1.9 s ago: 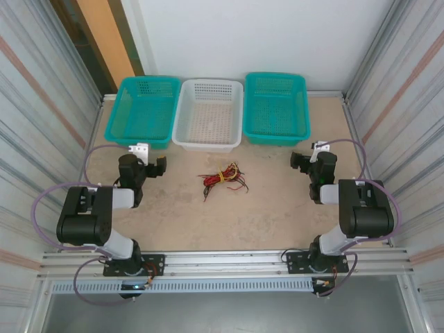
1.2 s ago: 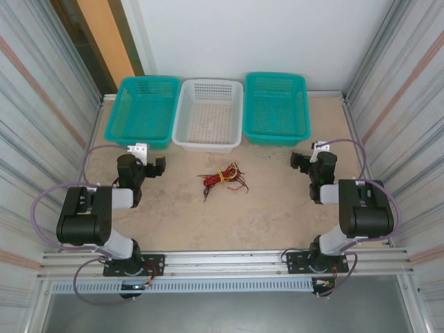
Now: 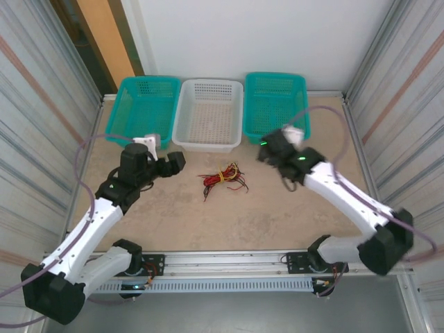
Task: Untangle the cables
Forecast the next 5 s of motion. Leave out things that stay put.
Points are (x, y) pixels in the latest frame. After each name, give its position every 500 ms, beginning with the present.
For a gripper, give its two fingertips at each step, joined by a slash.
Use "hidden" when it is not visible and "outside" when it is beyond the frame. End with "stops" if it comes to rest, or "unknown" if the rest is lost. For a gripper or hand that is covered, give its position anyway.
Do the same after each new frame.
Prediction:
yellow cable: (225, 175) (225, 175) (224, 176) (221, 175) (218, 163) (213, 162) (210, 160) (204, 148) (197, 137) (198, 136) (212, 137)
yellow cable: (229, 173) (229, 173) (227, 175) (225, 174) (220, 164) (215, 163) (212, 160) (207, 145) (201, 130) (200, 126) (214, 127)
red cables: (222, 179) (222, 179) (219, 180) (217, 179) (214, 171) (210, 171) (207, 168) (203, 152) (199, 136) (201, 131) (214, 134)
black cables: (224, 180) (224, 180) (221, 182) (218, 181) (214, 174) (209, 175) (206, 172) (203, 156) (201, 140) (203, 136) (216, 138)
robot's left gripper: (164, 158)/(182, 156) (164, 172)/(182, 168) (163, 176)/(181, 172) (163, 176)/(182, 172) (179, 155)/(196, 159) (201, 164)/(213, 171) (203, 170)/(213, 175) (208, 168)/(209, 168) (194, 151)/(195, 151) (196, 148)/(196, 149) (212, 155)/(212, 157)
robot's right gripper: (269, 151)/(295, 158) (219, 162)/(231, 162) (212, 159)/(221, 158) (216, 162)/(216, 162) (217, 147)/(217, 147) (216, 152)/(216, 152) (214, 151)/(214, 151) (215, 149)/(215, 149) (220, 151)/(220, 151) (237, 149)/(238, 149) (237, 142)/(238, 142)

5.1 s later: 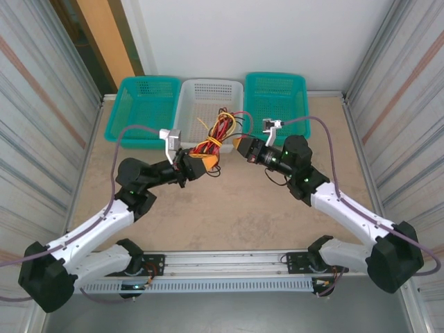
yellow cable: (216, 137) (234, 144) (238, 151) (235, 144) (227, 131) (217, 122) (207, 116) (198, 112) (190, 109) (185, 109) (191, 114)
yellow cable: (218, 128) (237, 137) (248, 157) (247, 154) (233, 139) (213, 123) (190, 106) (179, 97) (175, 96) (174, 95) (181, 99)
red cables: (217, 135) (234, 144) (244, 162) (243, 158) (230, 143) (211, 128) (191, 111) (181, 104) (177, 102) (175, 102) (181, 106)
black cables: (219, 139) (234, 148) (245, 164) (244, 161) (230, 148) (212, 133) (193, 116) (184, 109) (180, 107) (179, 107) (186, 110)
robot's left gripper: (216, 157)/(216, 159) (230, 167)/(229, 170) (240, 190)/(238, 193) (239, 181)/(239, 183) (227, 161)/(228, 162) (205, 143)/(206, 143) (192, 126)/(192, 126) (178, 122)/(179, 121) (165, 109)/(165, 109) (187, 126)/(186, 128) (195, 134)/(195, 137)
robot's right gripper: (235, 140)/(235, 140) (237, 135)/(237, 135) (243, 109)/(243, 109) (249, 101)/(249, 101) (253, 102)/(253, 102) (255, 113)/(255, 113) (267, 129)/(267, 129) (270, 141)/(270, 141) (270, 150)/(270, 150) (265, 135)/(280, 136) (258, 118)/(266, 131)

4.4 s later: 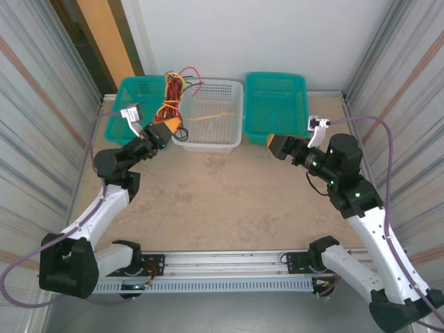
yellow cable: (183, 108) (190, 113) (197, 118) (201, 121) (208, 126) (234, 136) (250, 128) (246, 121) (244, 119) (243, 123) (252, 125)
yellow cable: (172, 94) (180, 99) (187, 103) (191, 106) (199, 112) (232, 136) (244, 152) (228, 142) (205, 118) (199, 109) (199, 110)
red cables: (173, 101) (180, 105) (187, 109) (191, 111) (198, 117) (228, 141) (240, 157) (225, 146) (205, 122) (199, 117) (196, 118)
black cables: (178, 106) (184, 109) (191, 113) (195, 115) (201, 121) (229, 145) (240, 159) (226, 150) (208, 126) (203, 120) (201, 121)
robot's left gripper: (179, 120)/(179, 121) (195, 135)/(195, 137) (195, 134)/(194, 136) (194, 133)/(194, 136) (195, 134)/(195, 137) (227, 161)/(226, 164) (235, 180)/(235, 182) (215, 160)/(216, 160) (205, 137)/(206, 137) (197, 128)/(197, 128) (198, 131)/(198, 132)
robot's right gripper: (270, 136)/(286, 138) (256, 122)/(266, 132) (258, 119)/(260, 130) (255, 122)/(256, 125) (265, 121)/(265, 121) (256, 113)/(256, 113) (269, 59)/(269, 59) (277, 60)/(277, 60) (301, 100)/(301, 100) (313, 126)/(313, 126) (317, 140)/(317, 141)

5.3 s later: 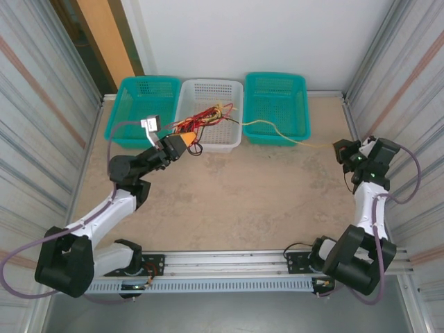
yellow cable: (264, 126) (275, 127) (275, 118) (271, 107) (267, 96) (250, 107) (231, 119) (206, 105) (186, 91) (167, 72) (162, 75)
yellow cable: (204, 118) (181, 114) (193, 133) (214, 157) (235, 180) (232, 186) (229, 191) stops
red cables: (198, 121) (186, 125) (198, 142) (217, 162) (236, 182) (234, 190) (231, 199) stops
black cables: (202, 126) (191, 129) (202, 146) (219, 167) (235, 187) (233, 194) (231, 202) stops
robot's left gripper: (194, 134)/(193, 135) (185, 138)/(184, 139) (170, 141)/(170, 142) (218, 165)/(219, 167) (229, 180)/(235, 182) (214, 156)/(225, 161) (225, 133)/(232, 132) (222, 131)/(224, 121) (213, 123)/(211, 111) (204, 112)/(204, 111) (185, 119)/(186, 119)
robot's right gripper: (334, 143)/(334, 143) (354, 133)/(354, 133) (399, 131)/(399, 131) (384, 107)/(384, 107) (340, 87)/(340, 88) (311, 91)/(311, 91) (260, 93)/(260, 93) (228, 98)/(228, 98) (225, 104)/(225, 104) (222, 111)/(222, 111) (224, 119)/(241, 113)

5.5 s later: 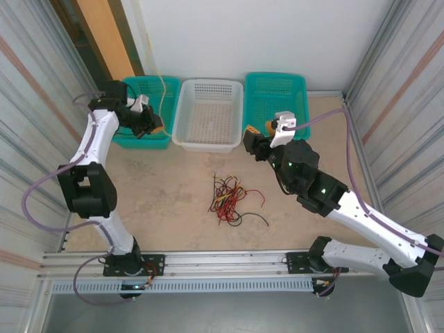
yellow cable: (159, 83) (162, 112) (157, 117) stops
yellow cable: (228, 192) (228, 192) (228, 192) (228, 192) (229, 184) (238, 167) (256, 146) (271, 136) (248, 134) (251, 124) (265, 110)
red cables: (231, 200) (231, 200) (231, 200) (231, 200) (233, 198) (237, 192) (242, 185) (258, 185) (244, 185) (242, 179) (246, 173)
black cables: (230, 203) (230, 203) (230, 203) (230, 203) (232, 200) (239, 194) (249, 185) (267, 182) (253, 179) (249, 174) (249, 171)
robot's left gripper: (164, 127)/(164, 127) (149, 128)/(155, 123) (152, 119)/(159, 114) (193, 168)/(200, 167) (201, 177)/(208, 176) (222, 180)/(231, 182) (219, 177)/(228, 179) (219, 181)/(229, 184) (228, 172)/(241, 176) (235, 178)/(238, 179) (227, 184)/(228, 184)
robot's right gripper: (250, 127)/(267, 124) (261, 138)/(277, 137) (249, 140)/(267, 139) (228, 173)/(240, 172) (233, 176)/(233, 176) (237, 152)/(237, 152) (266, 132)/(266, 132) (284, 125)/(284, 125) (257, 124)/(257, 124) (258, 107)/(258, 107) (285, 94)/(285, 94)

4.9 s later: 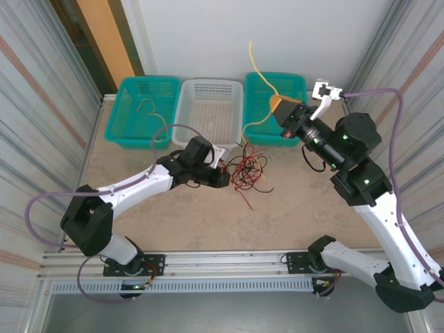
yellow cable: (261, 114) (269, 102) (252, 110) (235, 125) (237, 131) (238, 136) (215, 121) (177, 92) (138, 63) (142, 81) (145, 99)
red cables: (245, 172) (247, 180) (247, 189) stops
black cables: (249, 169) (248, 181) (245, 190) stops
robot's left gripper: (230, 181)/(231, 182) (219, 190)/(219, 190) (190, 156)/(207, 162) (199, 142)/(213, 151) (206, 149)/(206, 149) (229, 176)/(230, 177) (209, 154)/(210, 155) (149, 112)/(149, 111) (138, 100)/(138, 100) (134, 115)/(145, 110) (169, 123)/(182, 123)
robot's right gripper: (275, 97)/(275, 97) (296, 91)/(296, 91) (278, 99)/(278, 99) (250, 110)/(250, 110) (248, 106)/(248, 106) (249, 101)/(249, 101) (246, 102)/(254, 105) (266, 123)/(277, 126) (276, 138)/(287, 142) (274, 138)/(286, 142) (260, 147)/(273, 151)

